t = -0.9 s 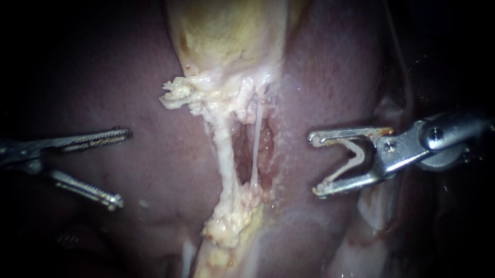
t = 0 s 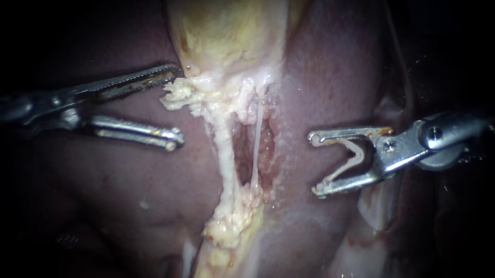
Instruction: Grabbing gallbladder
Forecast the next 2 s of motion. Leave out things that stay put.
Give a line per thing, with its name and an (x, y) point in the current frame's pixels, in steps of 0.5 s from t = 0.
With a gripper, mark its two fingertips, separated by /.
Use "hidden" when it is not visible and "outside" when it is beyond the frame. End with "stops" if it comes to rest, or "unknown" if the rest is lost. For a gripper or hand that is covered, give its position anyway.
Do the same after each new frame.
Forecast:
yellow gallbladder: (227, 46) (232, 46) (230, 46) (216, 44) (207, 43)
left gripper: (178, 70)/(180, 140) (196, 76)/(212, 112) (198, 78)/(204, 90) (162, 68)/(166, 78) (141, 62)/(142, 71)

